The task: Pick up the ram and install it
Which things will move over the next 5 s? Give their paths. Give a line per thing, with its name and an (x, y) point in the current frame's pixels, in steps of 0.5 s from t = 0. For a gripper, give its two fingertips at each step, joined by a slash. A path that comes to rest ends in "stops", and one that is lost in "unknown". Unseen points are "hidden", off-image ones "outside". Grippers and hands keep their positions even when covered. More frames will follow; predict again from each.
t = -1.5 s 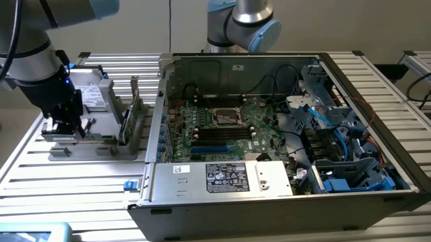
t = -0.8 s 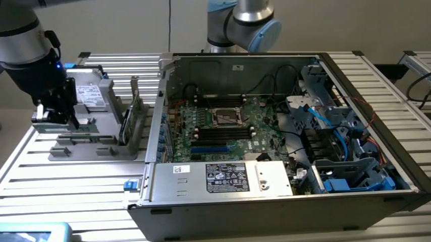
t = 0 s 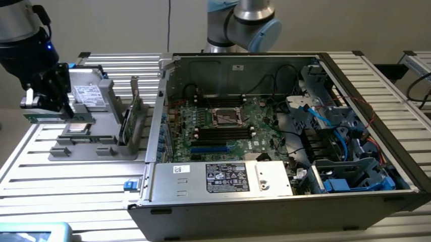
green RAM stick: (59, 118) (59, 111) (58, 104) (60, 97) (65, 91) (69, 84) (74, 78) (86, 77) (98, 77) (109, 76) (123, 76)
gripper: (68, 117)/(68, 118) (68, 110)/(68, 111) (69, 103)/(68, 104) (70, 95)/(70, 96) (73, 87)/(72, 88) (79, 81)/(78, 82) (87, 77)/(87, 78) (98, 76)/(98, 77) (108, 76)/(108, 77) (122, 75)/(122, 76) (136, 75)/(136, 76)

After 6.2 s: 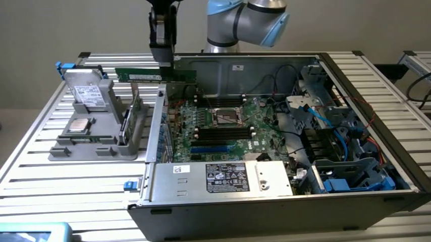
green RAM stick: (156, 75) (169, 76) (182, 76) (195, 77) (206, 74) (215, 73) (218, 73) (220, 73) (221, 73) (222, 73) (224, 73)
gripper: (169, 74)/(169, 76) (181, 75)/(181, 76) (195, 76)/(195, 77) (206, 75)/(207, 76) (215, 72)/(216, 73) (225, 71)/(225, 72) (230, 71)/(230, 72) (230, 71)/(230, 72) (230, 71)/(231, 72) stops

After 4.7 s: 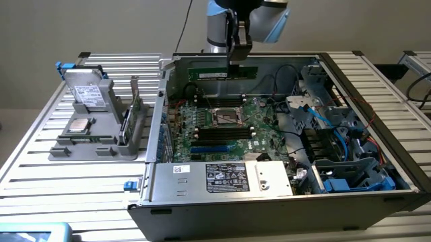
green RAM stick: (223, 73) (225, 73) (225, 73) (225, 74) (225, 77) (224, 80) (224, 83) (224, 84) (225, 86) (226, 89) (226, 90)
gripper: (233, 72)/(233, 72) (234, 71)/(235, 72) (234, 71)/(234, 72) (234, 71)/(234, 72) (233, 74)/(234, 75) (233, 78)/(233, 78) (233, 80)/(233, 81) (233, 82)/(233, 83) (233, 84)/(234, 85) (234, 87)/(234, 87) (235, 88)/(235, 89)

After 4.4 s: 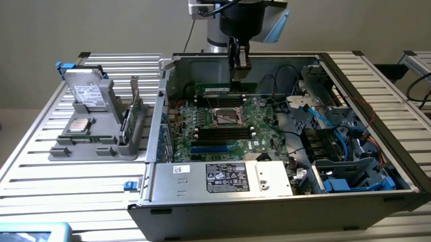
green RAM stick: (226, 89) (226, 90) (226, 92) (226, 94) (226, 97) (226, 100) (226, 103) (226, 106) (226, 110) (226, 113) (227, 116)
gripper: (234, 87)/(235, 87) (234, 88)/(235, 89) (235, 89)/(235, 90) (234, 92)/(234, 93) (234, 95)/(234, 96) (234, 98)/(234, 99) (234, 101)/(234, 102) (234, 105)/(234, 105) (234, 109)/(234, 109) (234, 112)/(234, 113) (235, 115)/(235, 116)

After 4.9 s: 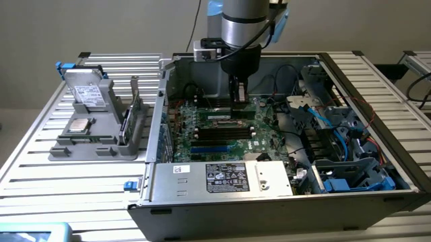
green RAM stick: (227, 116) (227, 118) (228, 121) (228, 122) (227, 123) (226, 124) stops
gripper: (234, 114)/(235, 115) (235, 117)/(236, 118) (235, 119)/(235, 120) (235, 121)/(235, 122) (234, 121)/(234, 122) (234, 122)/(234, 123) stops

